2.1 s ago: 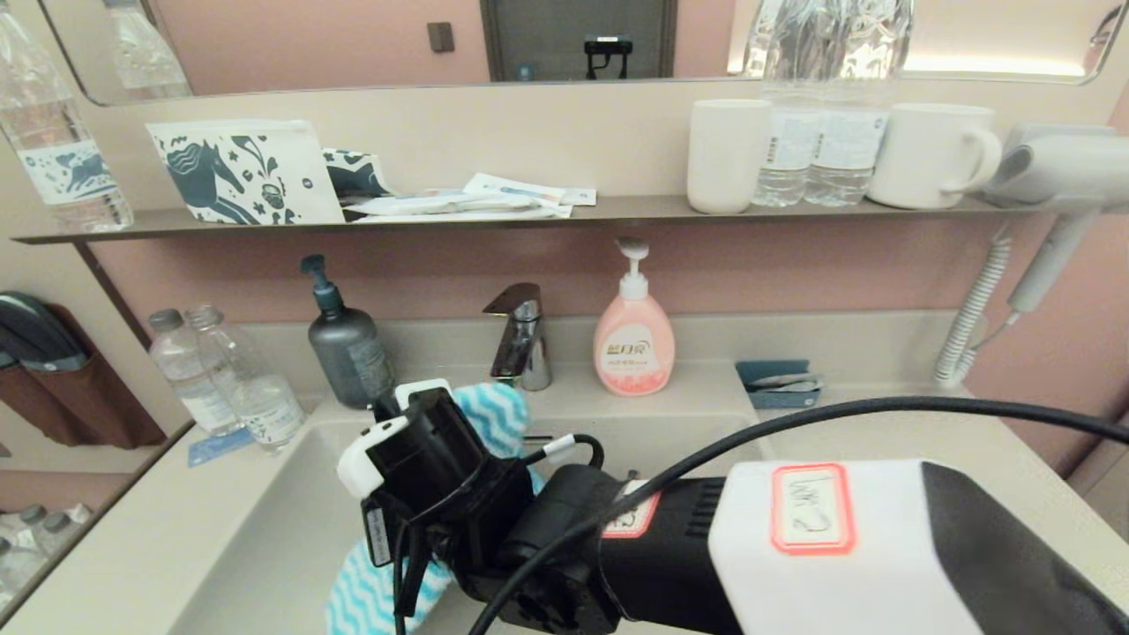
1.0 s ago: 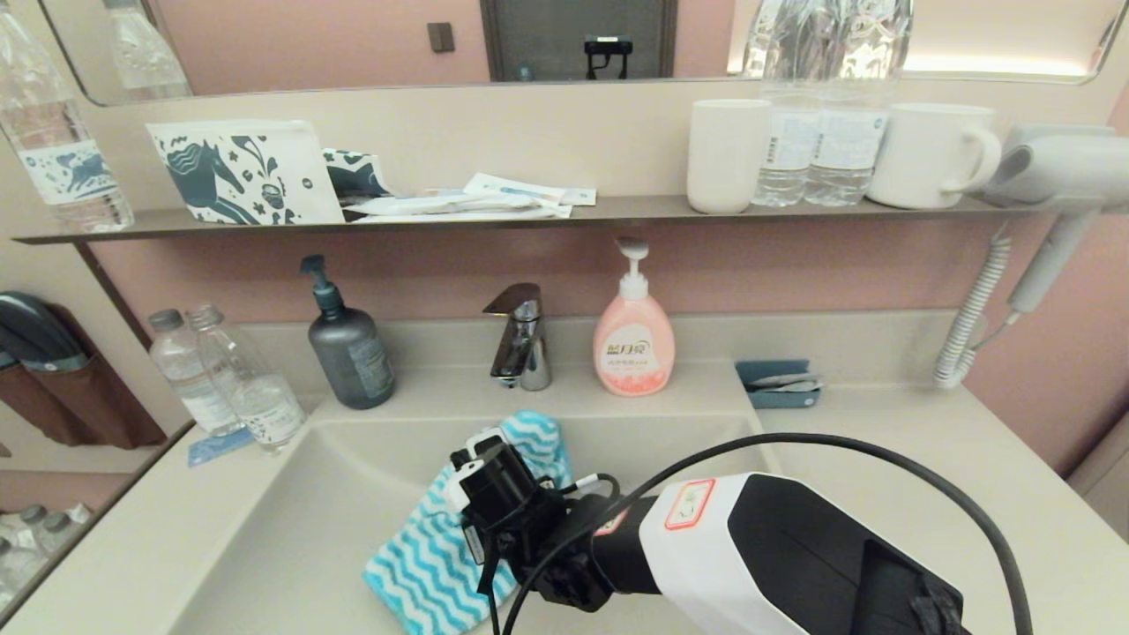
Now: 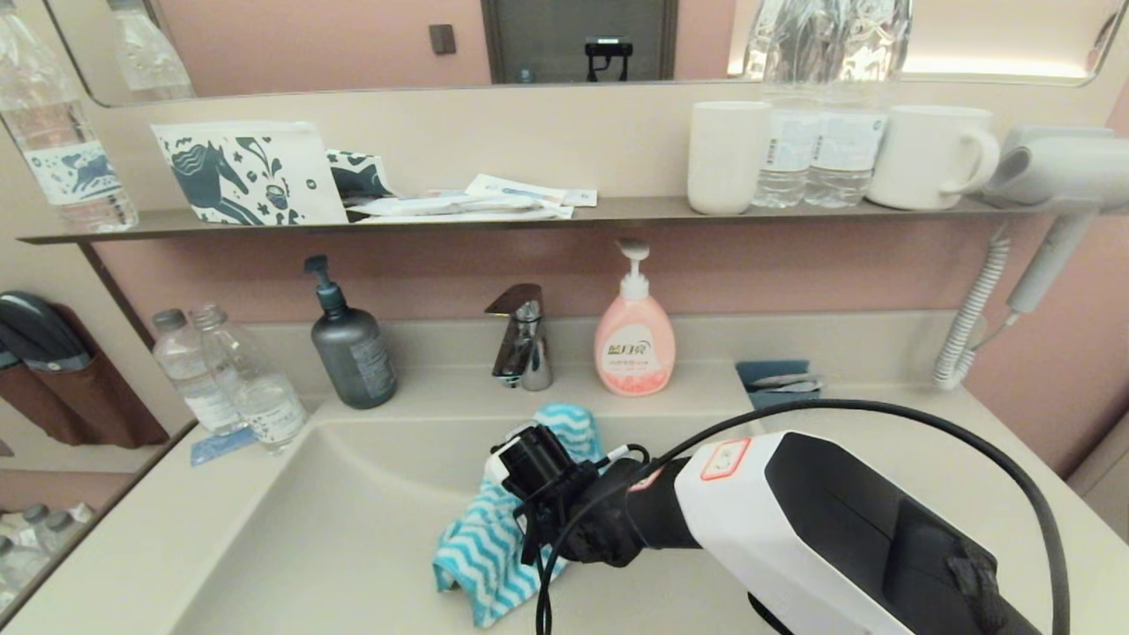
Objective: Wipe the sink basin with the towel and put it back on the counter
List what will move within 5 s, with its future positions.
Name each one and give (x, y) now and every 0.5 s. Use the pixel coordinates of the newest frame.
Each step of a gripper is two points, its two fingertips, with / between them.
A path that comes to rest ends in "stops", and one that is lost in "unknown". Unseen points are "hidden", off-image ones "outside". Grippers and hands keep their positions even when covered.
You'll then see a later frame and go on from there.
blue and white zigzag towel: (515, 519) (547, 516) (568, 526) (568, 557) (545, 587) (475, 586) (451, 590) (452, 600) (453, 610) (460, 605) (476, 599)
robot's right gripper: (567, 481)/(569, 480) (597, 481)/(599, 479) (624, 495)/(626, 493) (631, 552)/(633, 550) (590, 620)/(593, 617) (465, 573)/(469, 572) (408, 599)/(413, 598) outside (466, 631)/(470, 630) (494, 623)/(498, 622) (538, 621)/(541, 620)

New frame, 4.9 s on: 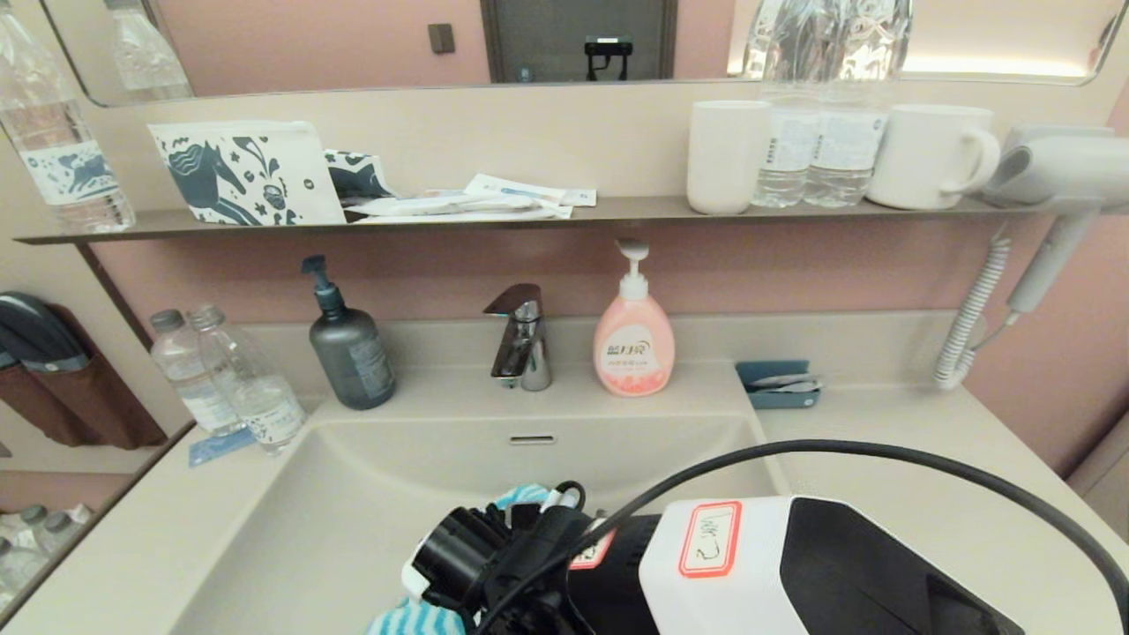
blue and white zigzag towel: (473, 600) (498, 595) (524, 588) (549, 577) (567, 568) (577, 563) (623, 528) (736, 459) (886, 404) (975, 418) (1025, 425)
robot's right gripper: (532, 619)/(536, 619) (568, 621)/(571, 621) (604, 607)/(608, 607) (638, 579)/(642, 579) (634, 550)/(637, 549) (625, 525)/(629, 525) (654, 494)/(659, 494) (731, 400)/(736, 401) (877, 321)/(883, 322) (1053, 339)/(1059, 340) (1087, 355)/(1093, 356)

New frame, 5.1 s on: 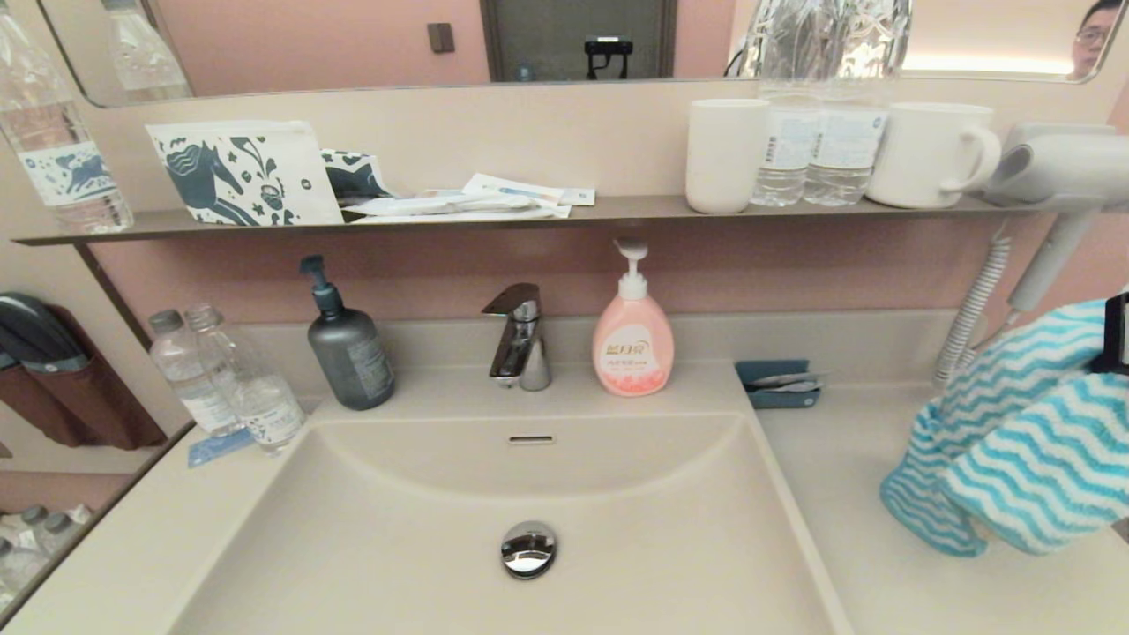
blue and white zigzag towel: (1037, 425) (1013, 436) (926, 472) (902, 494) (940, 503) (978, 512) (1002, 521) (989, 529) stops
robot's right gripper: (1090, 360)/(1095, 361) (1038, 381)/(1042, 382) (915, 435)/(919, 435) (896, 474)/(900, 475) (887, 484)/(947, 484) (964, 493)/(1069, 490) (986, 467)/(1107, 480) (923, 438)/(1028, 475) (1005, 444)/(1029, 451) (1108, 443)/(1110, 443) outside

